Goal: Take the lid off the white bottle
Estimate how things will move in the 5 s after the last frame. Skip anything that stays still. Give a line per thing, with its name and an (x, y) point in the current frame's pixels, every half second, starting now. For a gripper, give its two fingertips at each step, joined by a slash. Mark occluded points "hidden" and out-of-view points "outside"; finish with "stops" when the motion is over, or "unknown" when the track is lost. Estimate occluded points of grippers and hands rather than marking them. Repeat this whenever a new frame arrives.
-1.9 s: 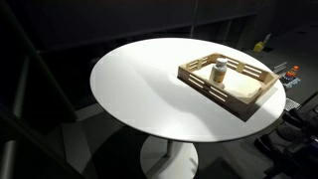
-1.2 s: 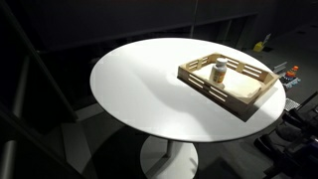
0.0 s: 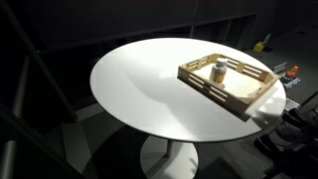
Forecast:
gripper: outside (259, 16)/(244, 22) (242, 38)/(228, 45) (233, 51)/(219, 57) (232, 53)/(218, 59) (231, 55)/(219, 60) (231, 56)/(219, 60) (231, 56)/(219, 60) (231, 56)/(220, 61) (233, 53)/(219, 59) (235, 50)/(221, 55)

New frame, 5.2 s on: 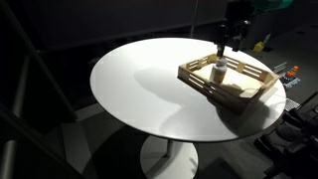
white bottle lid: (222, 61) (222, 61) (222, 61) (223, 61) (222, 60) (221, 60) (222, 55) (224, 50) (231, 52) (229, 72) (228, 72)
gripper: (234, 51)/(220, 57) (230, 56)/(216, 63) (227, 60)/(216, 65) (225, 60)/(217, 64) (224, 61)/(217, 64) (223, 59)/(216, 63) (222, 56)/(215, 59) (225, 50)/(219, 53) (234, 51)/(227, 53) (236, 60)/(227, 63) (238, 53)/(224, 58)

